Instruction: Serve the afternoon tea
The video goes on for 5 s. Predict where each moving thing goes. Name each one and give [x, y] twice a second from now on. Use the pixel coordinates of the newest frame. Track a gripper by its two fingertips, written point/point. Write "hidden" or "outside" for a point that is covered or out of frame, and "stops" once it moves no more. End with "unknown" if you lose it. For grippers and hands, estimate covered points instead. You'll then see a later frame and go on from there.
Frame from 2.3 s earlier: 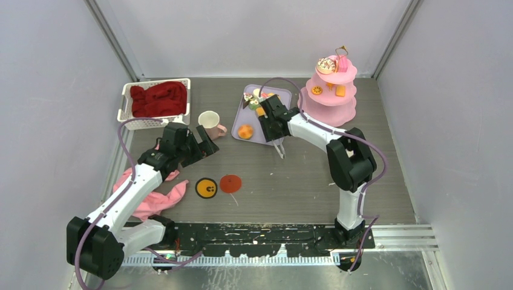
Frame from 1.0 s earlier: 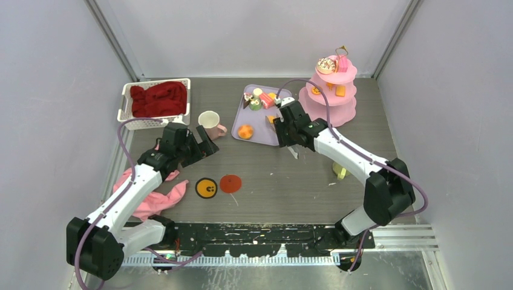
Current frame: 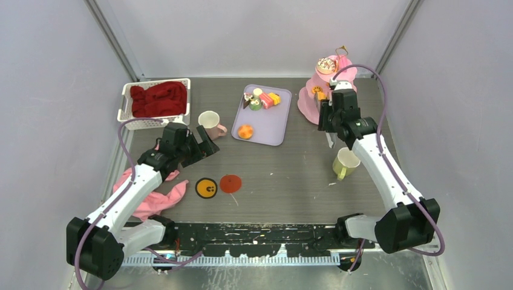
metal tongs: [325, 122] [331, 117] [331, 115] [330, 116] [318, 125] [281, 137] [267, 144] [266, 144] [273, 139] [270, 150] [268, 144]
orange bun: [245, 131] [245, 131] [245, 131] [245, 131] [245, 131] [245, 131] [245, 131] [245, 128] [251, 123] stops
robot's right gripper: [321, 123]/[331, 123] [326, 118]/[336, 119] [326, 117]/[337, 118] [327, 116]/[338, 117] [312, 124]/[320, 124] [279, 139]/[286, 137] [264, 147]/[272, 144] [263, 148]/[272, 144] [270, 143]/[279, 140] [268, 155]/[277, 151] [264, 148]/[272, 145]

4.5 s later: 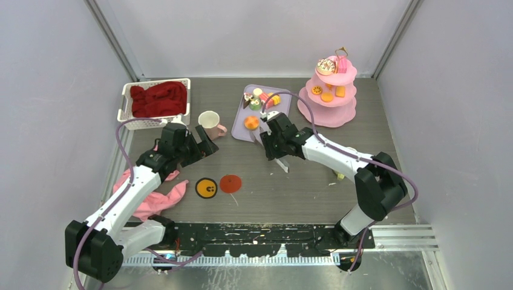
metal tongs: [270, 150] [268, 144] [268, 141] [267, 141] [261, 134] [261, 134] [269, 136] [281, 137] [307, 132] [313, 127] [312, 123]
orange bun: [251, 123] [249, 119] [248, 115] [247, 115] [246, 112] [247, 112] [254, 111] [267, 110] [301, 105] [309, 102] [310, 99]
robot's right gripper: [268, 155]/[277, 151] [264, 148]/[272, 145] [266, 146]/[270, 144] [263, 146]/[272, 142] [258, 140]/[266, 136] [259, 139]/[265, 136] [267, 144]/[273, 142] [277, 141]/[284, 138] [306, 134]/[313, 133] [311, 131]/[318, 131] [310, 125]/[317, 126]

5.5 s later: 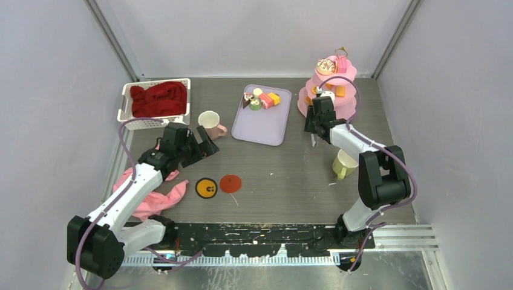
metal tongs: [312, 123] [313, 127] [302, 133] [272, 125] [262, 118] [258, 119] [256, 121] [257, 129] [277, 138] [313, 140] [334, 139]
chocolate cake slice: [247, 100] [247, 100] [247, 100] [247, 100] [247, 100] [247, 99] [247, 100] [245, 106] [263, 110] [308, 112] [335, 116]
robot's right gripper: [309, 126]/[319, 127] [310, 131]/[321, 132] [295, 136]/[304, 136] [269, 126]/[278, 125] [257, 120]/[265, 119] [249, 127]/[257, 126] [252, 124]/[257, 123] [256, 133]/[260, 132] [272, 142]/[277, 141] [317, 143]/[322, 144] [331, 145]/[336, 146]

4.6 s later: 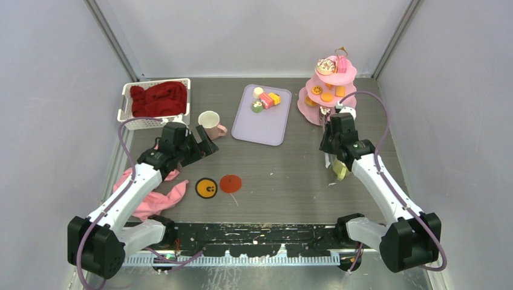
metal tongs: [326, 140] [336, 138] [337, 131] [337, 125] [338, 124] [339, 128] [333, 137] [302, 142] [281, 131] [267, 122] [265, 118]
chocolate cake slice: [325, 112] [338, 115] hidden hidden hidden hidden hidden hidden hidden hidden hidden
robot's right gripper: [322, 144]/[327, 145] [333, 143]/[338, 145] [338, 132]/[342, 133] [334, 125]/[339, 126] [332, 123]/[337, 124] [333, 122]/[342, 125] [334, 139]/[339, 140] [294, 142]/[298, 142] [269, 129]/[274, 129] [262, 129]/[270, 127] [261, 123]/[270, 121]

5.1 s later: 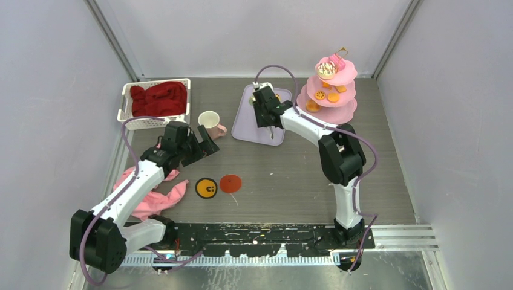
metal tongs: [265, 117] [267, 122] [269, 126] [269, 124] [264, 117] [263, 116] [263, 117] [263, 116] [261, 116] [262, 119] [286, 127]
small green cake: [255, 102] [253, 101] [252, 101] [252, 101] [252, 101] [252, 101] [252, 101] [252, 101] hidden [254, 102] [280, 107]
robot's right gripper: [261, 123]/[268, 121] [261, 127]/[267, 126] [268, 129]/[273, 127] [264, 125]/[268, 124] [260, 123]/[266, 122] [257, 120]/[265, 118] [260, 123]/[268, 121] [259, 124]/[269, 121] [254, 120]/[264, 118] [258, 124]/[266, 122] [268, 131]/[276, 129]

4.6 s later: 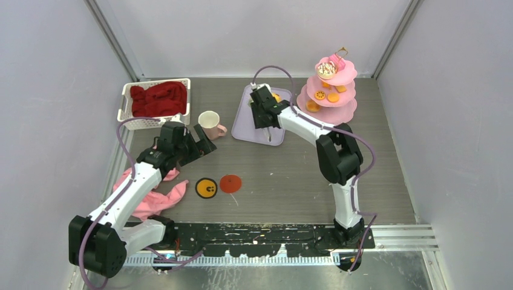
metal tongs: [262, 119] [290, 129] [318, 138] [329, 136] [331, 132] [331, 129] [328, 135] [317, 149] [301, 166] [299, 171] [299, 171]
small green cake: [254, 102] [284, 108] [314, 114] [327, 117] hidden hidden [331, 115] stops
robot's left gripper: [196, 156]/[214, 147] [196, 156]/[215, 146] [197, 156]/[215, 146] [198, 157]/[216, 147] [198, 157]/[216, 147] [198, 157]/[216, 148] [199, 157]/[217, 148] [200, 156]/[217, 146] [198, 156]/[216, 146] [199, 154]/[219, 146] [205, 154]/[228, 150]
robot's right gripper: [259, 124]/[267, 122] [271, 132]/[279, 130] [314, 139]/[323, 140] [330, 138]/[338, 140] [327, 134]/[335, 136] [327, 132]/[337, 135] [329, 133]/[338, 135] [307, 154]/[314, 154] [297, 168]/[305, 168] [291, 160]/[311, 161] [289, 141]/[311, 142]

